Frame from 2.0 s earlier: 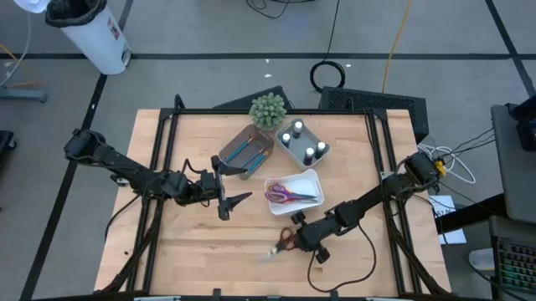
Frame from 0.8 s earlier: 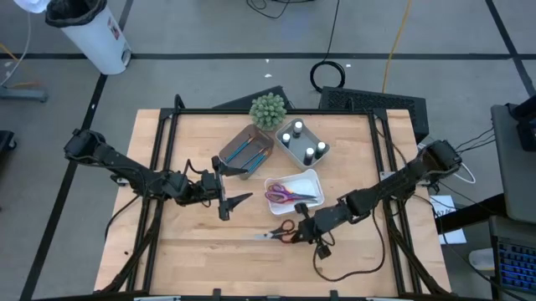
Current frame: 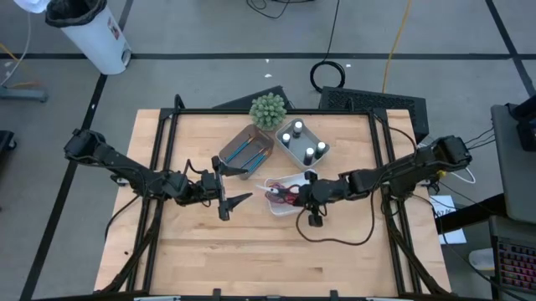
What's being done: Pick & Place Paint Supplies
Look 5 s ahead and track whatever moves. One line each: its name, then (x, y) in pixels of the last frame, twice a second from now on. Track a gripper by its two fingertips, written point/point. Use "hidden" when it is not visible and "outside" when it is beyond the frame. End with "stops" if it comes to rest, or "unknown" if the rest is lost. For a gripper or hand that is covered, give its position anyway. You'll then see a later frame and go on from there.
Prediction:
red and black scissors: (281, 192) (279, 186) (288, 178) (297, 170) (304, 162) (305, 153) (305, 153) (304, 168) (305, 176) (303, 183) (307, 190)
robot's right gripper: (292, 204)/(292, 203) (289, 199)/(289, 199) (303, 176)/(302, 176) (307, 181)/(307, 180) (306, 176)/(306, 176) (306, 168)/(306, 168) (306, 168)/(306, 168) (307, 182)/(307, 182) (311, 189)/(310, 188) (314, 199)/(314, 198) (319, 203)/(318, 202)

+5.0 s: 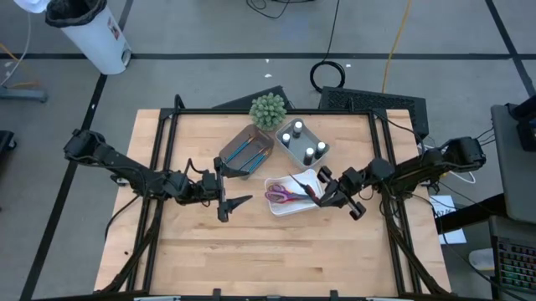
red and black scissors: (307, 190) (312, 203) (322, 217) (336, 244) (307, 211) (286, 176) (287, 172) (287, 167) (284, 170) (278, 179) (276, 178)
robot's left gripper: (250, 173)/(253, 196) (250, 173)/(253, 196) (250, 173)/(253, 196) (250, 173)/(253, 196) (250, 173)/(253, 196) (250, 173)/(253, 196) (250, 173)/(253, 196) (250, 173)/(253, 196) (250, 171)/(253, 193) (255, 164)/(259, 184) (251, 167)/(256, 185)
robot's right gripper: (319, 203)/(318, 202) (324, 215)/(324, 214) (334, 229)/(333, 228) (352, 256)/(351, 255) (315, 225)/(314, 225) (294, 194)/(294, 194) (297, 179)/(297, 179) (300, 172)/(300, 171) (292, 174)/(292, 173) (286, 186)/(286, 186) (289, 183)/(289, 183)

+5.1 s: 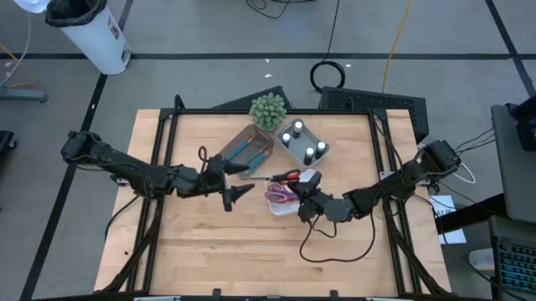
red and black scissors: (276, 177) (274, 170) (272, 162) (276, 163) (284, 169) (287, 171) (286, 186) (289, 186) (280, 189) (283, 185) (282, 180)
robot's left gripper: (250, 167)/(255, 185) (252, 168)/(255, 179) (255, 172)/(255, 172) (252, 169)/(252, 169) (254, 178)/(254, 178) (257, 177)/(257, 177) (260, 185)/(260, 188) (265, 189)/(265, 204) (278, 198)/(278, 212) (279, 195)/(279, 195) (273, 182)/(273, 182)
robot's right gripper: (288, 184)/(288, 183) (287, 185)/(287, 184) (286, 185)/(286, 183) (271, 188)/(273, 179) (280, 174)/(280, 163) (281, 175)/(281, 171) (283, 187)/(283, 183) (287, 189)/(286, 185) (278, 192)/(278, 188) (282, 192)/(282, 182) (288, 195)/(287, 181)

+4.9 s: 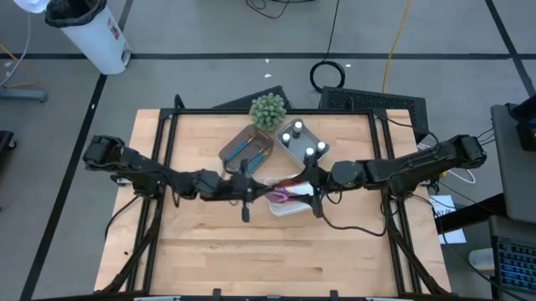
red and black scissors: (283, 184) (276, 170) (268, 164) (265, 163) (265, 160) (276, 170) (292, 199) (292, 201) (292, 200) (292, 197) (288, 194)
robot's left gripper: (276, 188)/(276, 188) (270, 177)/(270, 177) (265, 168)/(265, 168) (259, 161)/(259, 161) (262, 167)/(263, 168) (263, 169)/(269, 183) (275, 185)/(277, 202) (280, 189)/(281, 205) (282, 191)/(283, 199) (283, 194)/(283, 196) (277, 186)/(278, 188)
robot's right gripper: (288, 195)/(288, 181) (285, 180)/(286, 167) (257, 174)/(260, 161) (254, 164)/(255, 160) (254, 162)/(254, 161) (269, 168)/(269, 167) (300, 202)/(300, 201) (295, 206)/(295, 205) (296, 206)/(296, 205) (302, 202)/(300, 191) (318, 173)/(320, 161)

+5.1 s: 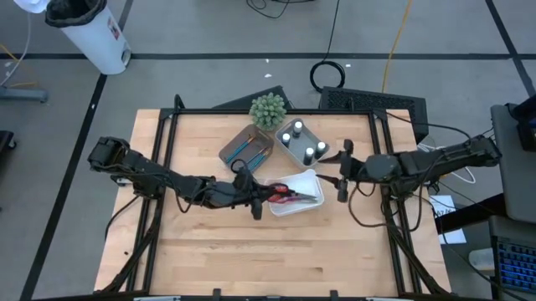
robot's left gripper: (276, 188)/(276, 189) (277, 182)/(277, 183) (277, 185)/(278, 186) (278, 187)/(280, 188) (278, 186)/(284, 194) (242, 197)/(226, 215) (215, 167)/(208, 187) (210, 156)/(208, 174) (211, 151)/(212, 169) (208, 148)/(209, 167) (208, 148)/(210, 167)
robot's right gripper: (318, 173)/(319, 161) (314, 175)/(316, 163) (314, 175)/(316, 163) (314, 175)/(316, 163) (314, 175)/(316, 163) (314, 176)/(316, 165) (321, 172)/(323, 161) (333, 170)/(334, 160) (340, 169)/(341, 159) (337, 177)/(338, 167) (335, 183)/(335, 173)

